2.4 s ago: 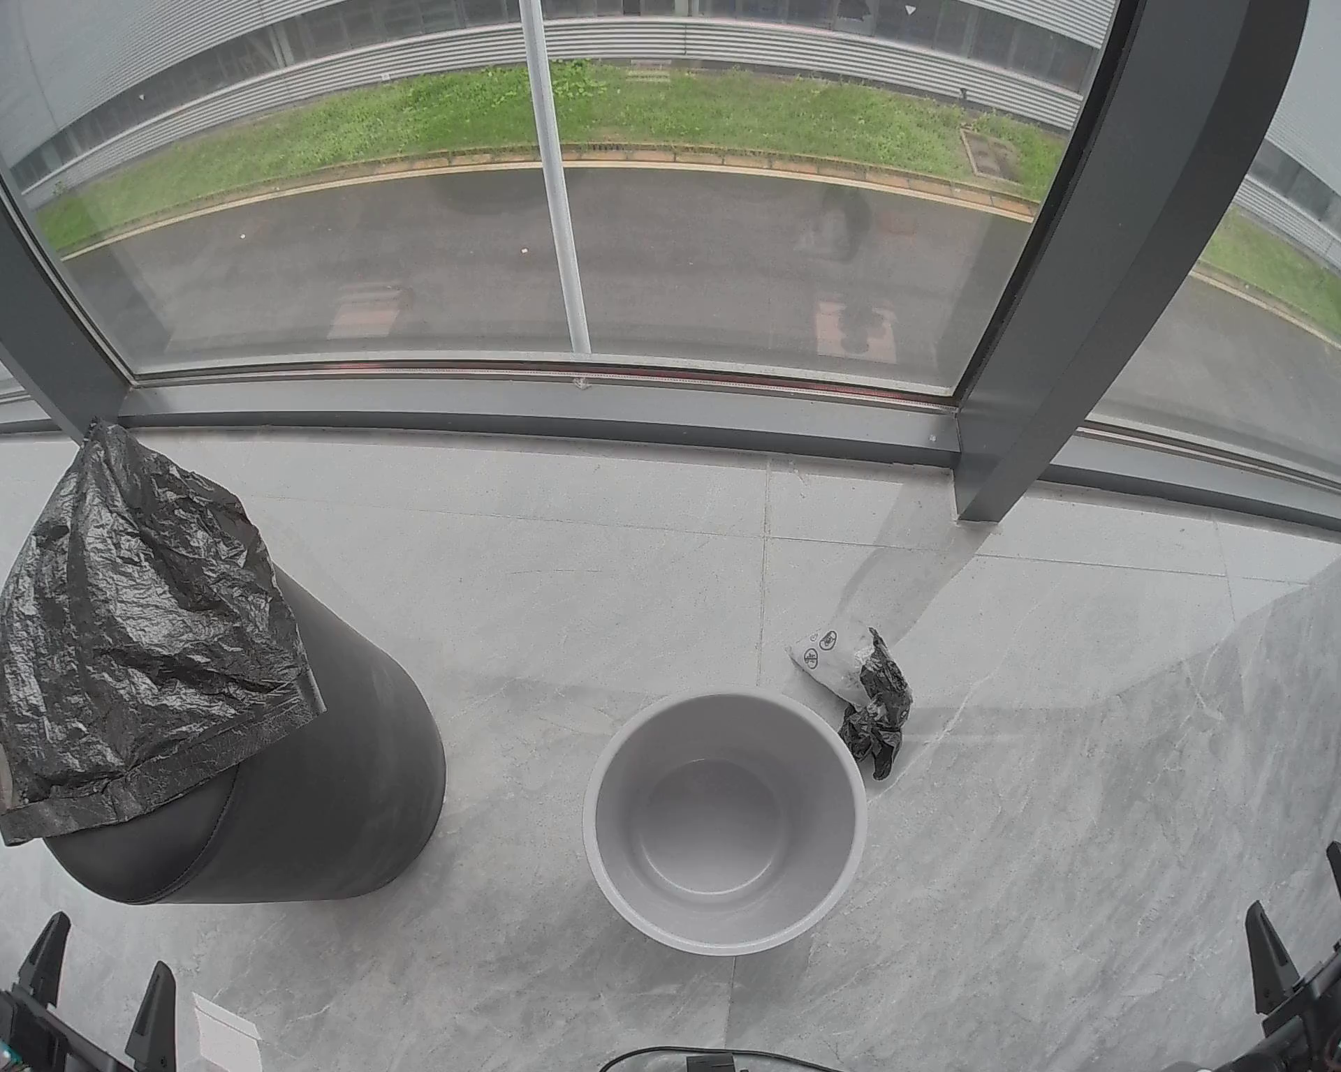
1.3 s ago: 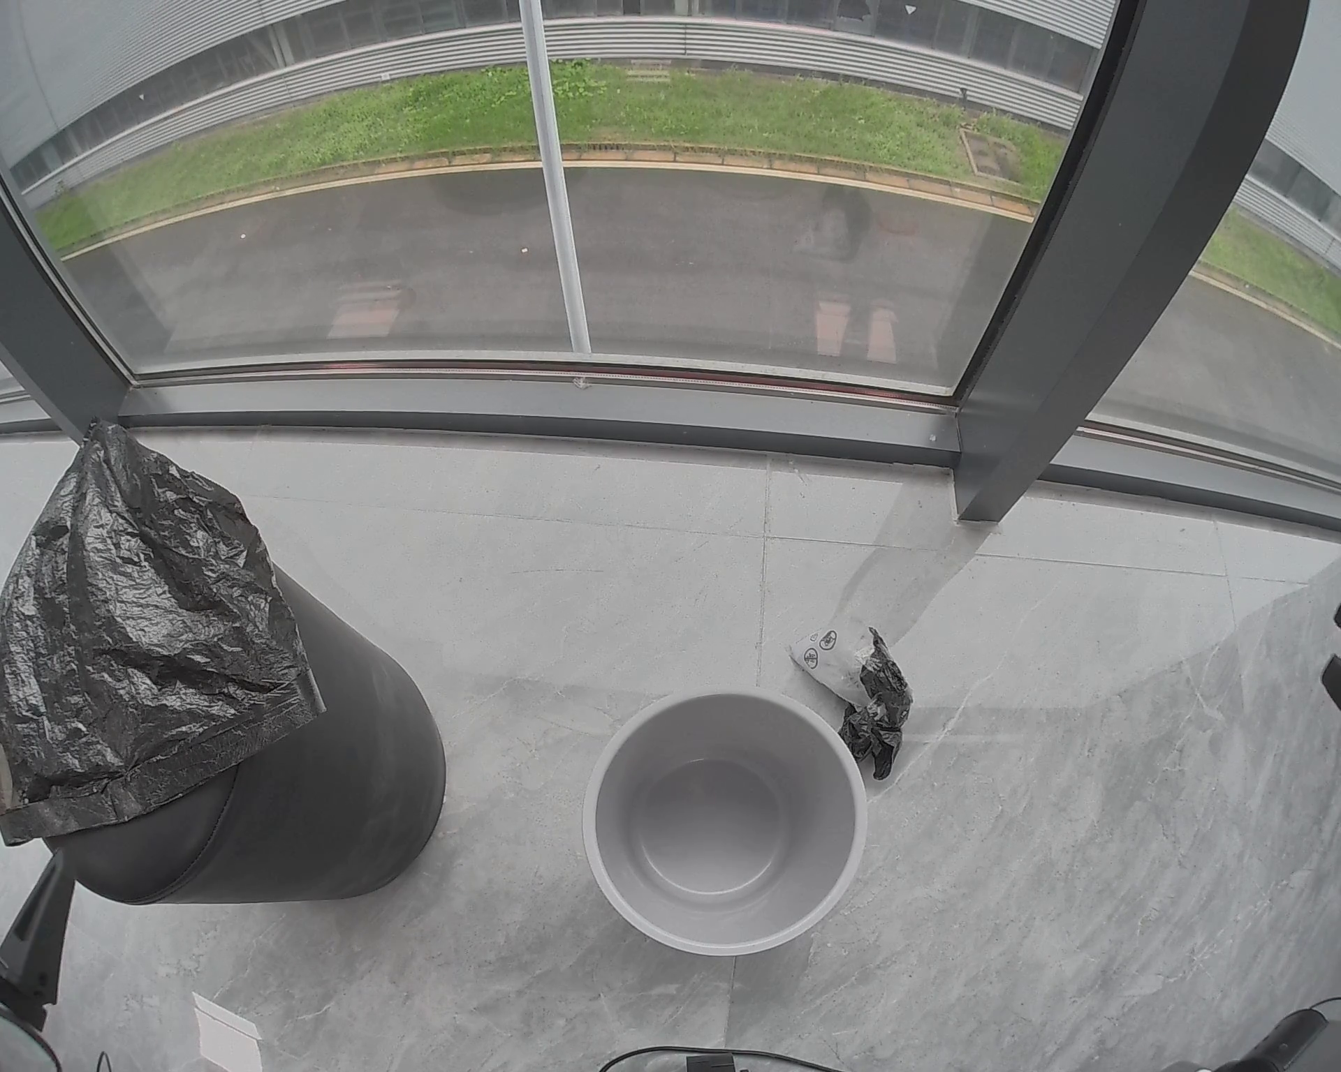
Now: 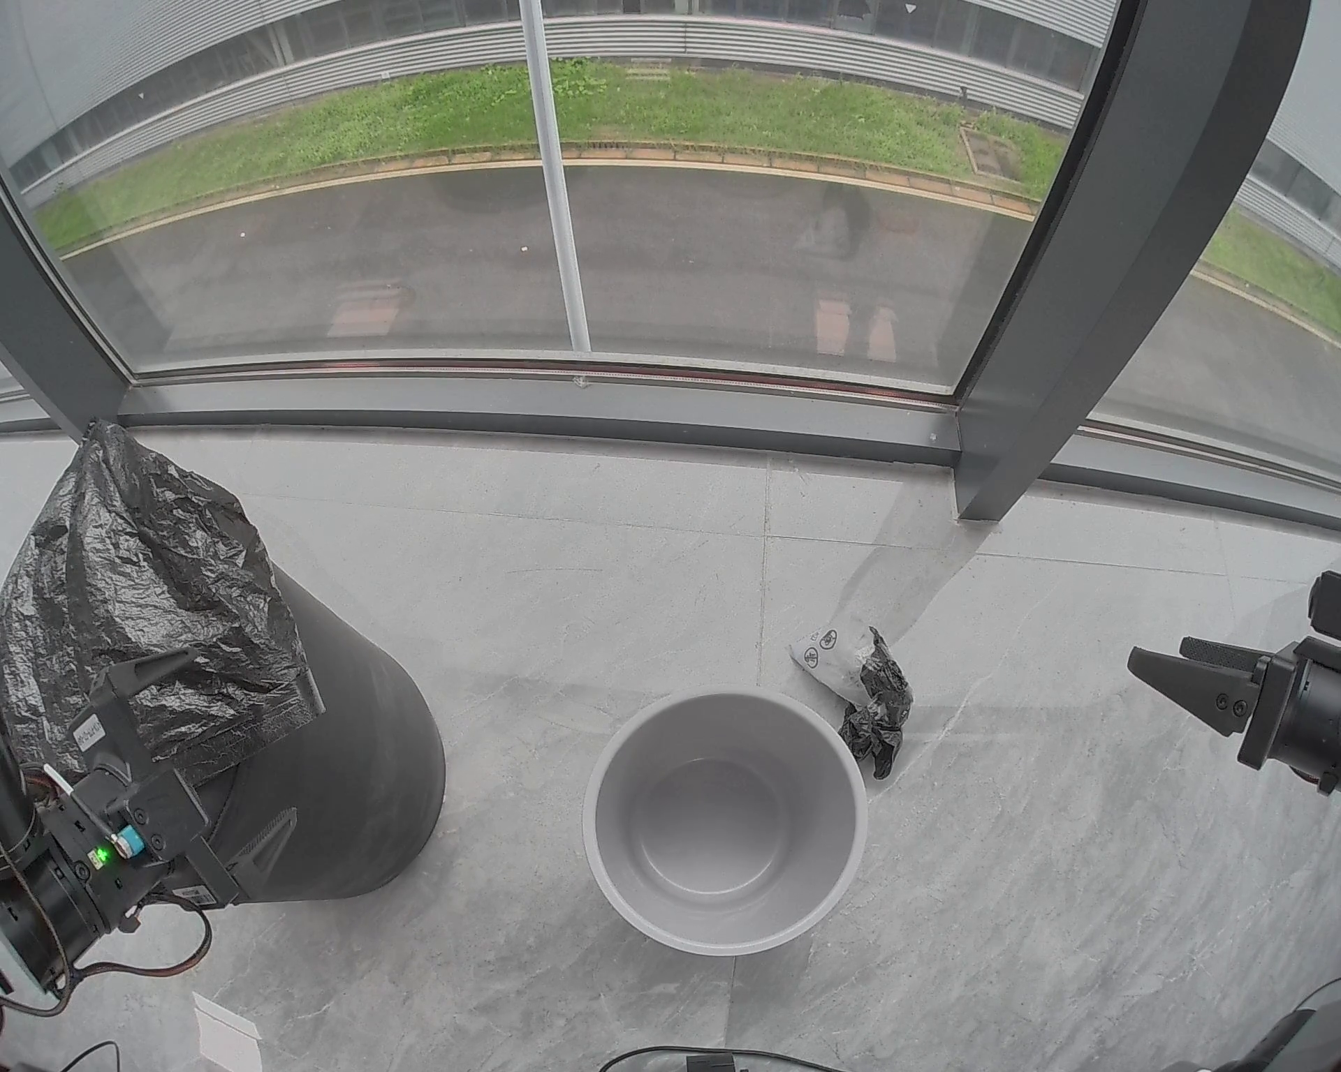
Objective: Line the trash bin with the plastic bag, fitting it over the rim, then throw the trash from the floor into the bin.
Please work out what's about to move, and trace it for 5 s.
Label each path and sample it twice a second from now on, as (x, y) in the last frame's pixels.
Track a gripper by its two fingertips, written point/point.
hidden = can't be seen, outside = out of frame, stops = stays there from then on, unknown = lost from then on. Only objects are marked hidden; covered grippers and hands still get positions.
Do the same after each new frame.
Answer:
black plastic bag: (147, 645) (147, 645) (147, 645) (147, 642) (147, 637) (142, 620) (142, 597) (189, 515) (328, 341) (429, 320) (509, 304)
robot's left gripper: (208, 666)/(295, 815) (233, 632)/(321, 773) (242, 621)/(328, 758) (240, 616)/(325, 749) (253, 602)/(309, 681) (279, 642)/(283, 648) (242, 474)/(249, 476) (301, 339)/(305, 333) outside outside outside
robot's right gripper: (1140, 656)/(1187, 646) (1137, 662)/(1185, 652) (1137, 647)/(1184, 636) (1130, 660)/(1178, 648) (1133, 659)/(1180, 646) (1133, 659)/(1180, 646) (1154, 622)/(1197, 610) (1082, 511)/(1138, 507) (645, 691)/(789, 633) (581, 785)/(725, 711) (546, 720)/(701, 661)

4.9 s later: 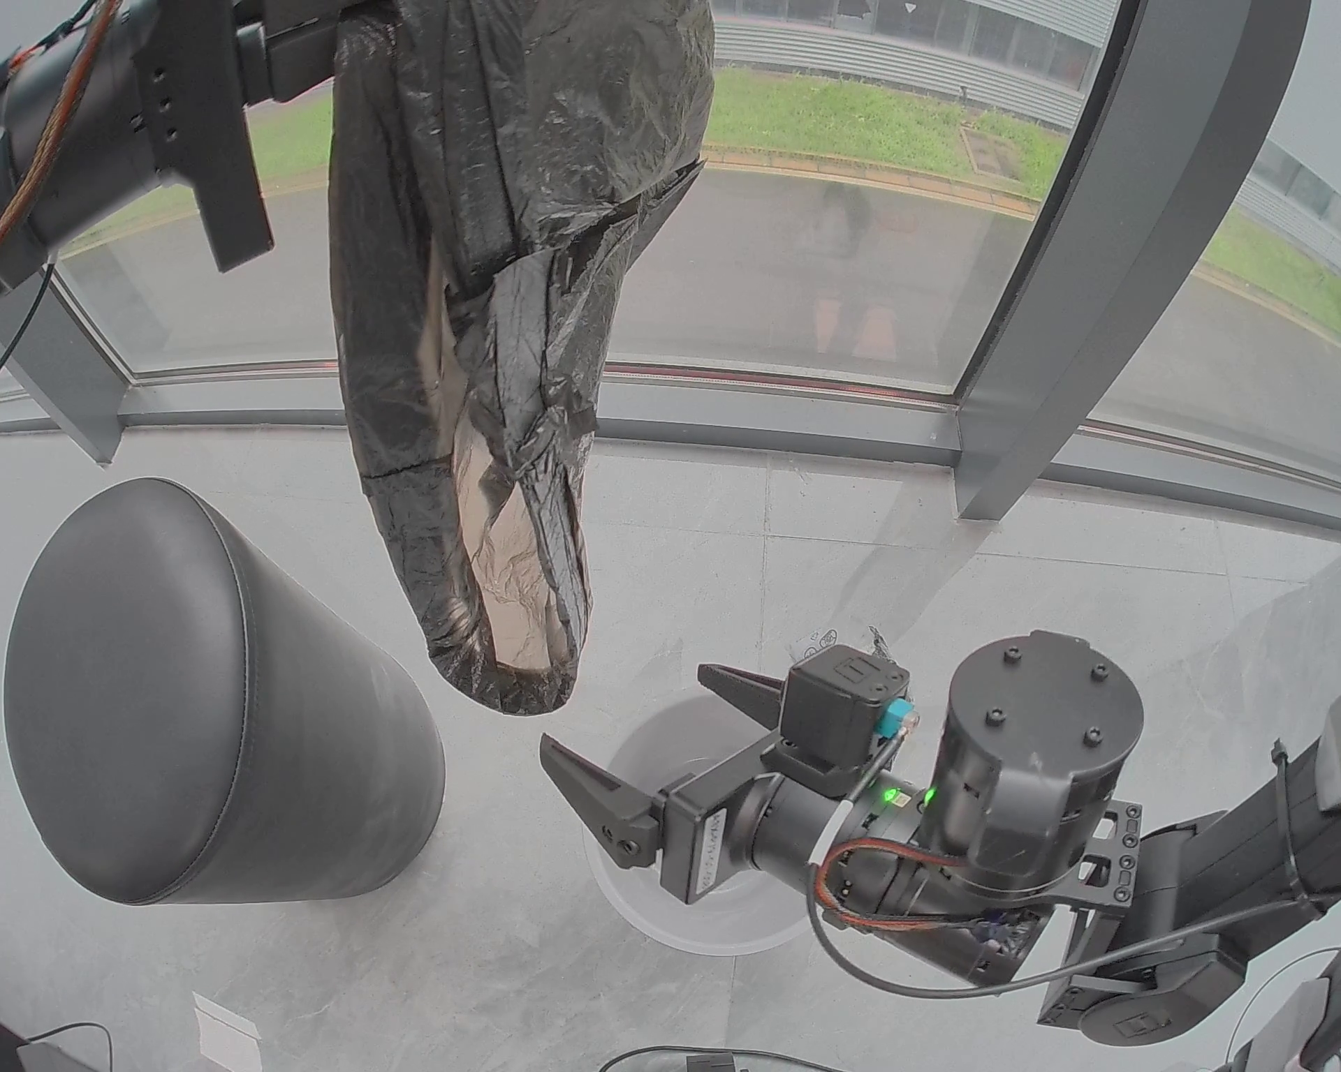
black plastic bag: (509, 304) (503, 308) (478, 299) (532, 438) (587, 576) (673, 746) (727, 860) (729, 921) (721, 908) (713, 874) (712, 823)
robot's left gripper: outside outside outside (521, 56)/(523, 42) (536, 329)/(539, 319) (555, 767)/(559, 765) (585, 856)/(589, 855) (582, 935)/(585, 935) (581, 963)/(585, 963) (628, 874)/(632, 873) (615, 791)/(618, 789)
robot's right gripper: (550, 744)/(703, 675) (523, 677)/(677, 626) (588, 616)/(628, 605) (658, 668)/(664, 665) (793, 778)/(798, 774) (920, 823)/(924, 819) (888, 884)/(890, 880) (886, 985)/(888, 981) (869, 987)/(872, 983) (796, 825)/(799, 822) (813, 758)/(816, 757)

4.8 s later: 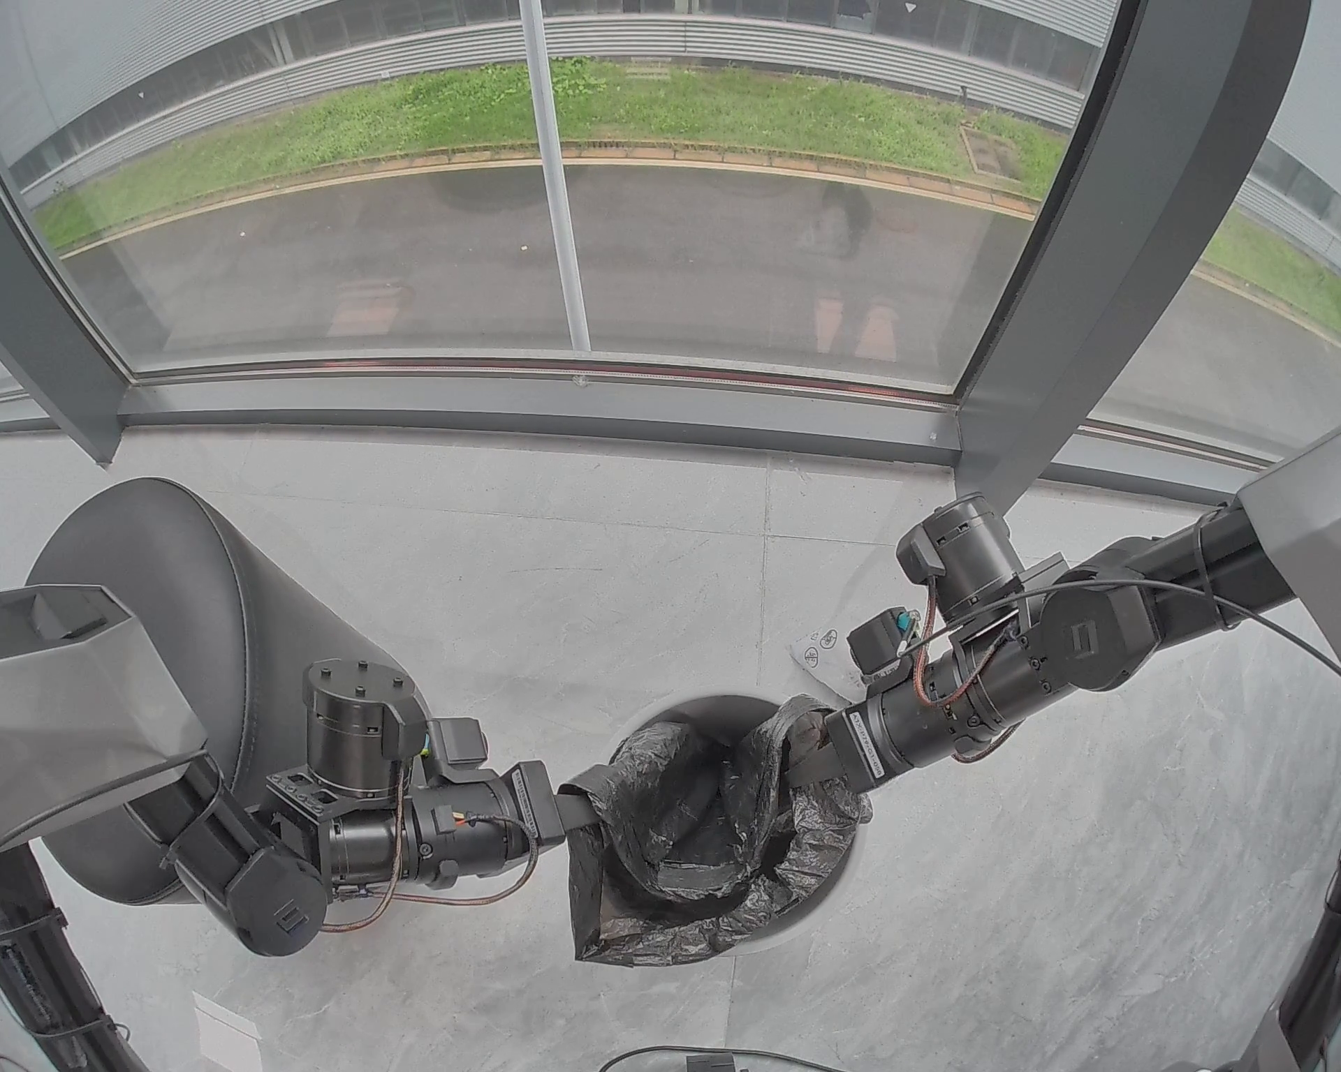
black plastic bag: (708, 835) (719, 804) (721, 829) (724, 855) (718, 866) (712, 856) (708, 849) (708, 846) (717, 848) (722, 849) (728, 843)
robot's left gripper: (617, 818)/(620, 816) (611, 771)/(614, 769) (632, 825)/(635, 823) (646, 839)/(650, 838) (649, 826)/(652, 824) (644, 794)/(647, 792) (647, 749)/(651, 746) (646, 744)/(649, 741) (644, 748)/(647, 745) (642, 754)/(646, 752) (604, 755)/(608, 755)
robot's right gripper: (793, 780)/(796, 778) (842, 746)/(845, 745) (858, 861)/(861, 859) (864, 893)/(870, 889) (852, 892)/(918, 845) (790, 840)/(882, 775) (725, 920)/(814, 847) (724, 910)/(812, 843) (729, 874)/(812, 817) (783, 833)/(787, 830) (821, 797)/(825, 795)

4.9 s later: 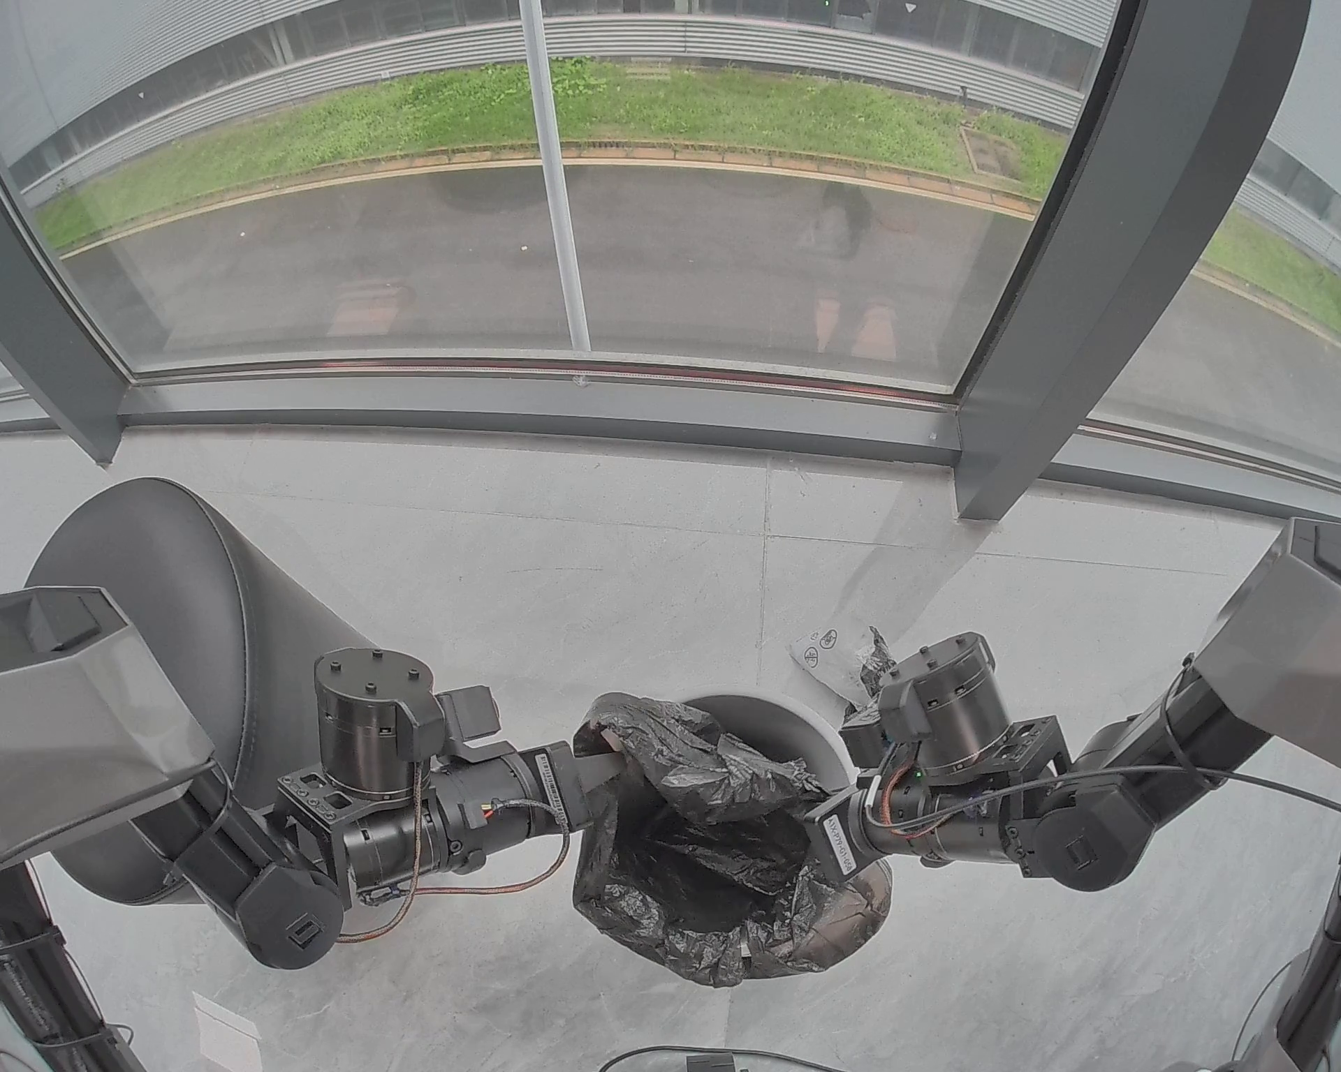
black plastic bag: (725, 846) (742, 829) (731, 802) stops
robot's left gripper: (620, 770)/(624, 769) (598, 775)/(602, 775) (608, 752)/(613, 752) (587, 714)/(591, 714) (579, 716)/(584, 716) (564, 722)/(595, 720) (535, 719)/(624, 715) (519, 740)/(606, 733) (490, 719)/(580, 705) (461, 699)/(548, 682) (457, 705)/(543, 687)
robot's right gripper: (810, 806)/(814, 803) (872, 730)/(876, 729) (847, 682)/(851, 680) (816, 658)/(820, 657) (826, 656)/(830, 654) (795, 666)/(861, 642) (788, 664)/(879, 633) (816, 651)/(907, 627) (781, 683)/(879, 651) (718, 688)/(812, 655) (727, 714)/(820, 680)

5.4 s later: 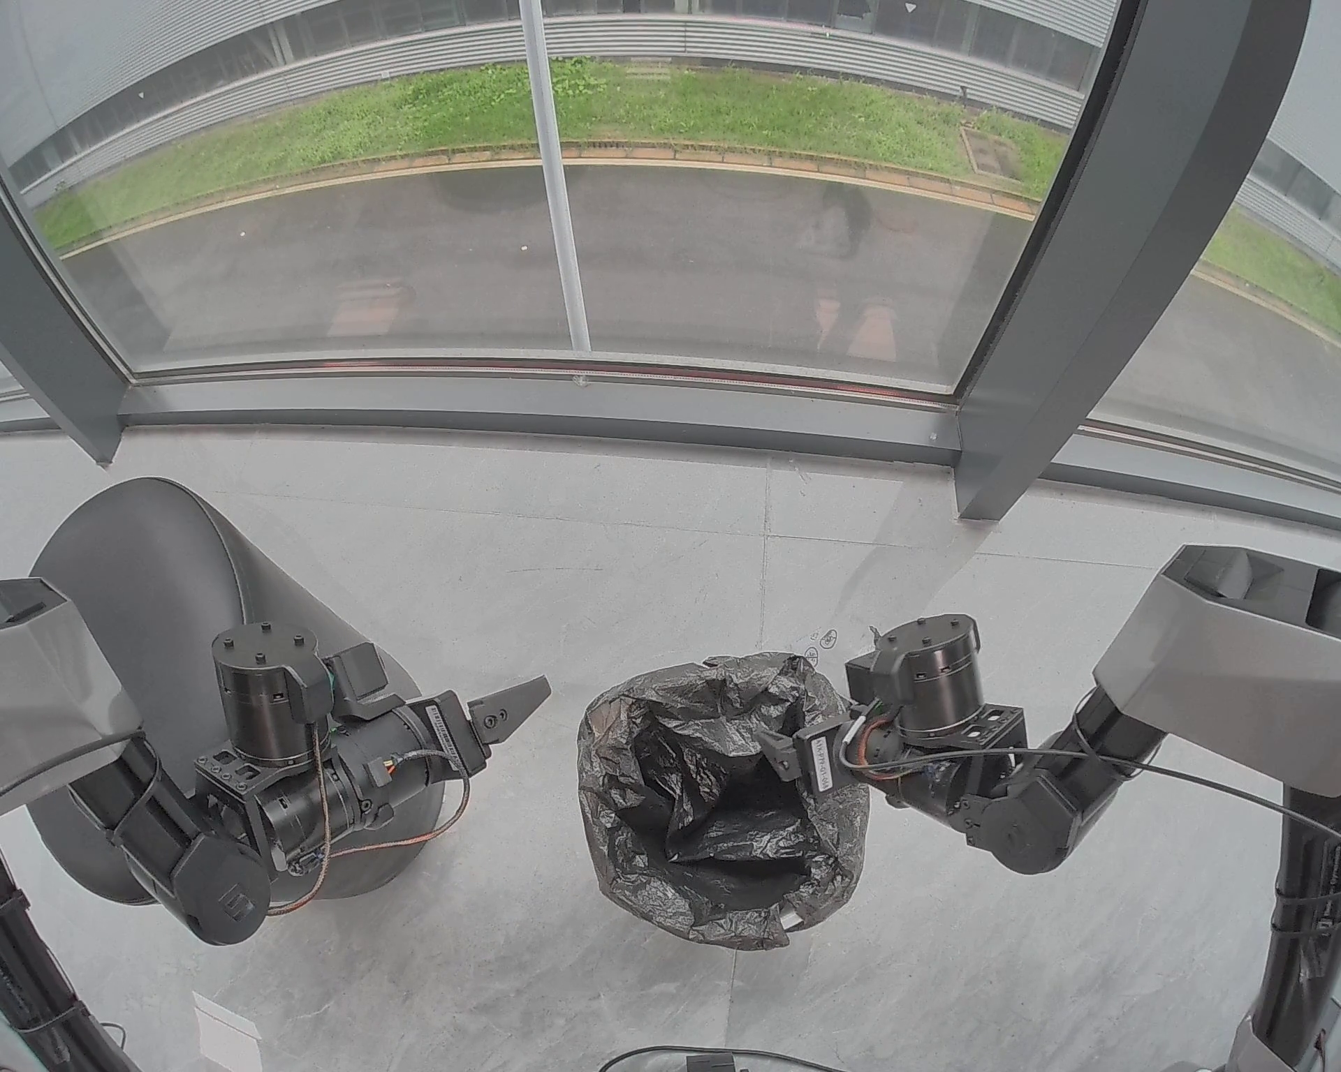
crumpled white and black wrapper: (859, 691) (859, 691) (859, 691) (859, 691) (859, 691) (871, 703) (888, 683) (906, 599) (867, 663) (752, 757) (718, 790)
robot's left gripper: (462, 714)/(547, 695) (490, 752)/(570, 736) (501, 801)/(576, 789) (500, 810)/(573, 798) (499, 812)/(573, 801) stops
robot's right gripper: (765, 734)/(861, 698) (849, 671)/(935, 652) (850, 633)/(926, 615) (837, 630)/(909, 616) (834, 626)/(905, 616) (835, 670)/(901, 660) (877, 656)/(884, 655) (920, 498)/(928, 498) (867, 542)/(877, 540) (706, 695)/(718, 691) (682, 744)/(692, 740)

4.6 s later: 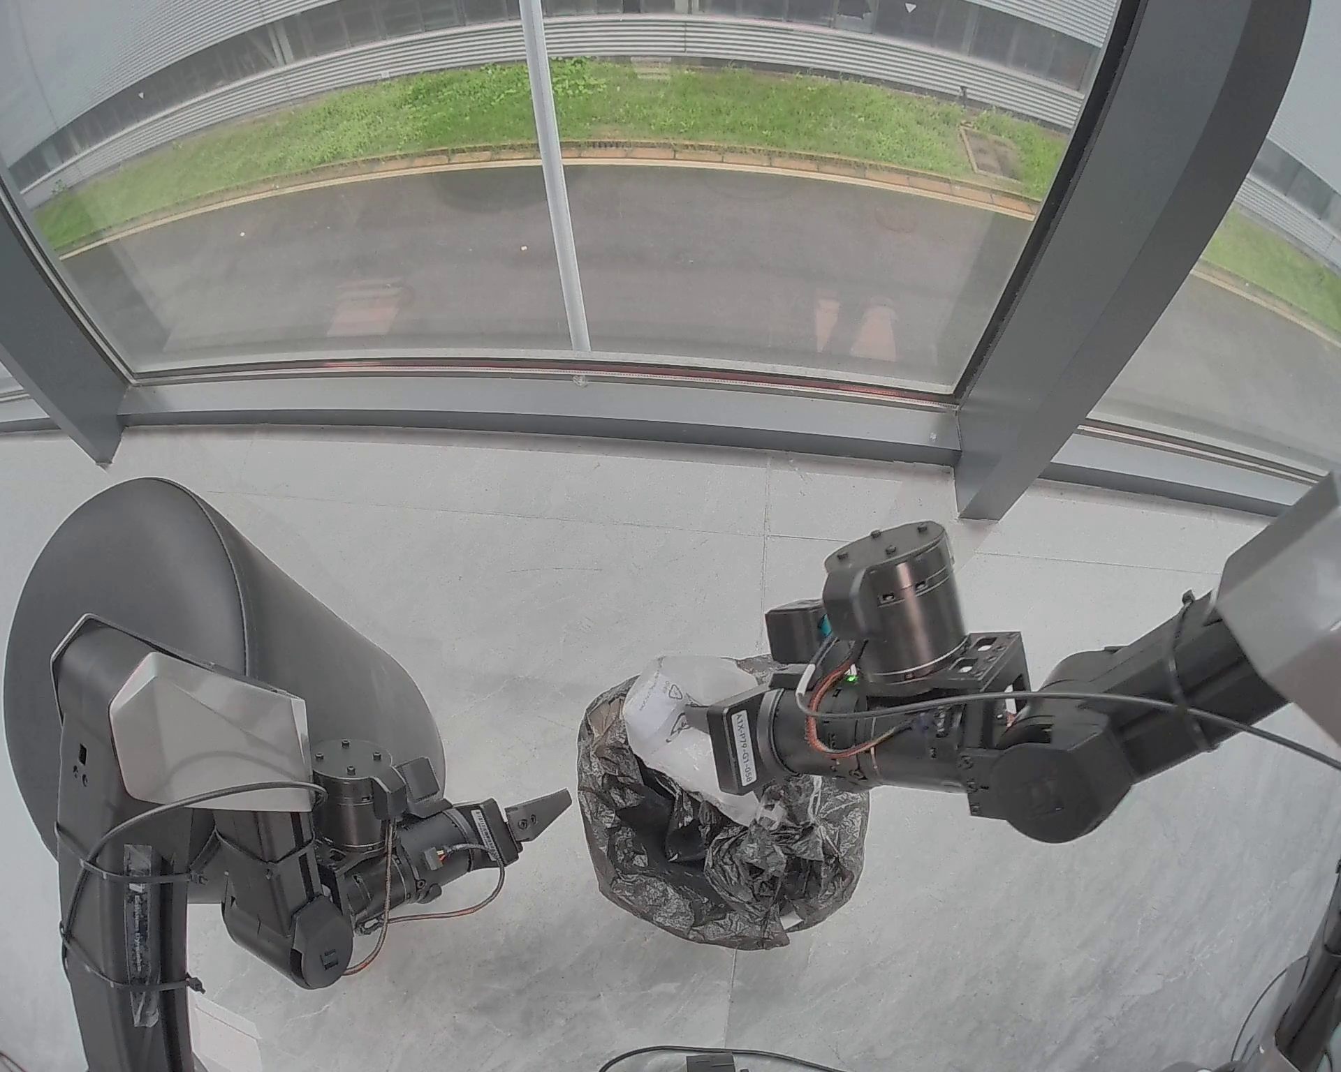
crumpled white and black wrapper: (725, 777) (717, 793) (710, 791) (712, 804) stops
robot's left gripper: (493, 819)/(566, 808) (494, 820)/(568, 808) (494, 821)/(568, 809) (494, 822)/(568, 812) (494, 822)/(569, 812) (495, 821)/(569, 812) (495, 822)/(569, 812) (495, 822)/(569, 813) (459, 740)/(545, 741) (284, 692)/(390, 711) (81, 758)/(172, 803)
robot's right gripper: (693, 712)/(704, 708) (684, 747)/(694, 743) (667, 761)/(740, 733) (654, 760)/(750, 723) (617, 796)/(709, 756) (625, 803)/(712, 768) (635, 793)/(721, 761) (658, 779)/(757, 748) (825, 684)/(924, 663) (1026, 617)/(1116, 606) (1232, 643)/(1307, 626)

